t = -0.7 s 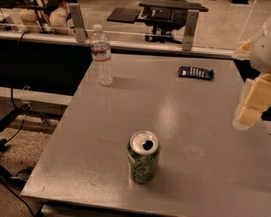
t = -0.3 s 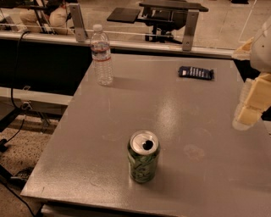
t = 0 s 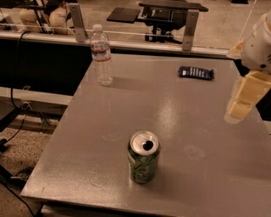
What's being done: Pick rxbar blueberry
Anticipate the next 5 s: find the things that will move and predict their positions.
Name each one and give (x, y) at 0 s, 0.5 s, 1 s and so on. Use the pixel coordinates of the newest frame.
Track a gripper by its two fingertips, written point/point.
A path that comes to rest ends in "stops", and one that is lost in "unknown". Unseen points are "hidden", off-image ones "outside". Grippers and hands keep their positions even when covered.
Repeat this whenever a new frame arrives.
robot gripper: (231, 120)/(228, 55) (216, 110)/(217, 54) (206, 98)/(210, 52) (200, 89)/(207, 51) (198, 87)/(206, 52) (196, 85)/(205, 53) (195, 85)/(204, 54) (194, 86)/(203, 57) (192, 87)/(200, 61) (192, 84)/(196, 67) (192, 82)/(195, 69)

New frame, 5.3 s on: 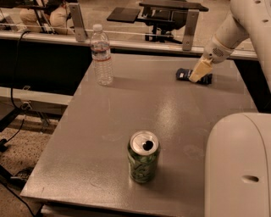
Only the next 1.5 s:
dark blue snack bar: (194, 76) (191, 69) (187, 57) (185, 48)
robot gripper: (192, 80)/(195, 70) (190, 72)/(192, 62) (187, 61)/(189, 50) (184, 53)/(186, 41)

